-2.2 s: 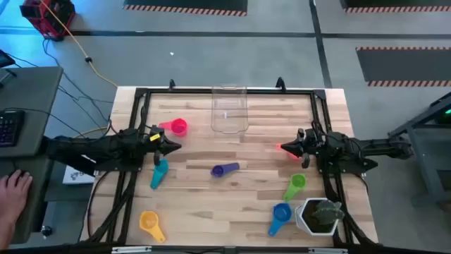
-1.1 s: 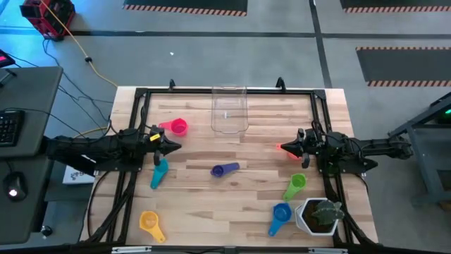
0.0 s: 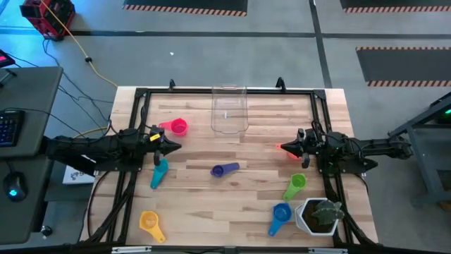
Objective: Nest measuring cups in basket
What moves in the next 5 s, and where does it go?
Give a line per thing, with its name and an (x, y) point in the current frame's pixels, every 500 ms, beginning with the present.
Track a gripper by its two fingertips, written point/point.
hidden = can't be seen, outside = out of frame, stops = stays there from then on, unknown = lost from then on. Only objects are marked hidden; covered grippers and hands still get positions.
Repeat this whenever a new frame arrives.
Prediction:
coral measuring cup: (294, 149) (294, 149) (294, 149) (294, 149) (294, 149) (294, 149) (294, 148) (292, 146) (290, 144) (287, 143) (283, 142)
robot's left gripper: (182, 147)/(182, 147) (182, 146)/(182, 146) (182, 146)/(182, 146) (178, 118)/(178, 119) (182, 104)/(184, 110) stops
robot's right gripper: (281, 146)/(281, 146) (281, 146)/(281, 146) (281, 146)/(281, 146) (281, 146)/(281, 146) (284, 136)/(284, 136) (290, 112)/(289, 112) (276, 160)/(282, 159) (297, 149)/(298, 149) (296, 145)/(296, 145) (274, 140)/(274, 140) (277, 135)/(277, 135)

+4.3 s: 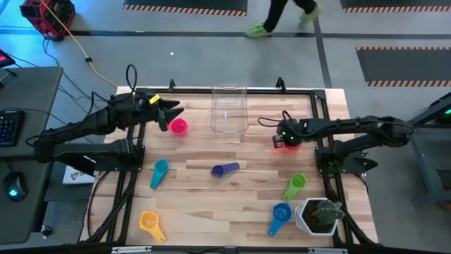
pink measuring cup: (175, 127) (175, 127) (175, 127) (175, 127) (175, 127) (177, 130) (184, 144) (191, 160) (195, 164) (199, 169) (202, 171)
coral measuring cup: (289, 143) (284, 142) (280, 141) stops
robot's left gripper: (180, 102)/(184, 108) (180, 102)/(184, 108) (176, 103)/(183, 107) (172, 119)/(178, 122) (177, 130)/(178, 130) (181, 131)/(181, 131) (185, 151)/(185, 151) (200, 173)/(200, 173) (204, 157)/(204, 157) (188, 160)/(188, 160) (188, 165)/(192, 165)
robot's right gripper: (284, 142)/(284, 142) (272, 139)/(272, 139) (279, 124)/(279, 124) (278, 120)/(278, 120) (278, 118)/(278, 118) (276, 117)/(276, 117) (276, 116)/(276, 116) (276, 116)/(276, 116) (276, 117)/(276, 117) (262, 144)/(262, 144) (266, 146)/(266, 146)

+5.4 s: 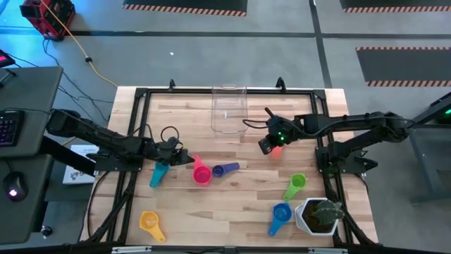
pink measuring cup: (202, 171) (202, 171) (202, 171) (202, 171) (197, 164) (218, 142) (249, 133) (253, 134) (252, 135) (253, 134) (260, 133)
robot's left gripper: (189, 163)/(195, 162) (195, 162)/(200, 160) (197, 162)/(202, 160) (200, 162)/(204, 160) (204, 156)/(204, 156) (226, 132)/(226, 132) (263, 121)/(263, 121) (265, 122)/(265, 122) (263, 124)/(263, 124) (263, 124)/(263, 124) (259, 115)/(260, 115)
robot's right gripper: (263, 142)/(263, 142) (263, 139)/(263, 139) (263, 139)/(263, 139) (263, 139)/(263, 139) (257, 139)/(257, 139) (268, 125)/(268, 125) (279, 116)/(279, 116) (272, 120)/(275, 117) (263, 121)/(265, 119) (264, 121)/(264, 121) (266, 124)/(266, 124)

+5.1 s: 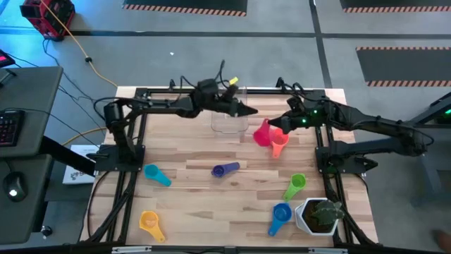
pink measuring cup: (263, 133) (288, 139) (278, 133) (280, 134) (280, 135) (279, 136) (282, 138) stops
robot's left gripper: (257, 111)/(257, 111) (235, 96)/(235, 98) (222, 98)/(222, 100) (222, 97)/(222, 98) (222, 97)/(222, 98) (222, 97)/(222, 98) (222, 97)/(222, 98) (222, 97)/(222, 98) (222, 97)/(222, 98) (222, 98)/(222, 99) (244, 146)/(245, 147)
robot's right gripper: (269, 123)/(269, 123) (291, 128)/(291, 128) (289, 123)/(289, 123) (290, 124)/(290, 124) (290, 125)/(291, 125) (290, 126)/(293, 128) (296, 131)/(301, 132) (295, 134)/(298, 135) (293, 125)/(293, 125) (292, 132)/(292, 132) (295, 133)/(295, 133)

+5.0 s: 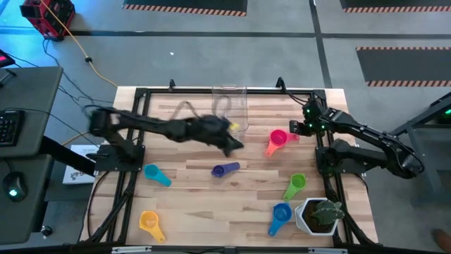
pink measuring cup: (283, 138) (283, 138) (283, 138) (283, 138) (283, 138) (282, 140) (281, 141) (279, 142) (278, 143) stops
robot's left gripper: (244, 146)/(245, 147) (260, 150)/(260, 150) (264, 155)/(264, 155) (262, 143)/(262, 143) (264, 148)/(264, 148) (265, 152)/(265, 152) (266, 153)/(266, 153) (268, 154)/(268, 154) stops
robot's right gripper: (295, 133)/(295, 133) (295, 133)/(295, 133) (295, 132)/(295, 132) (294, 133)/(294, 133) (295, 135)/(295, 135) (296, 140)/(296, 140) (293, 147)/(293, 147) (287, 152)/(287, 152) (283, 146)/(283, 146) (290, 150)/(290, 150) (280, 153)/(280, 153)

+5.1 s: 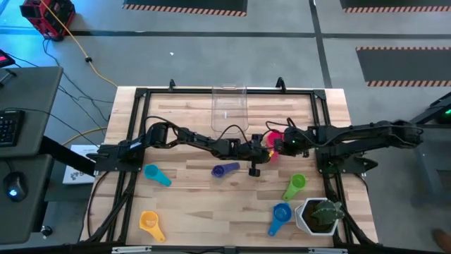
clear plastic basket: (230, 109) (228, 109) (218, 108) (214, 109) stops
robot's left gripper: (269, 156)/(269, 156) (258, 150)/(258, 150) (250, 137)/(250, 137) (245, 120)/(245, 120) (217, 134)/(217, 135) (209, 144)/(206, 153) (209, 141)/(204, 151) (210, 130)/(210, 140) stops
robot's right gripper: (278, 153)/(278, 153) (284, 154)/(284, 154) (291, 147)/(291, 147) (282, 141)/(282, 141) (280, 139)/(280, 139) (281, 135)/(281, 135) (273, 125)/(274, 127) (264, 152)/(264, 147) (263, 181)/(262, 171) (280, 227)/(271, 217) (280, 231)/(271, 222)

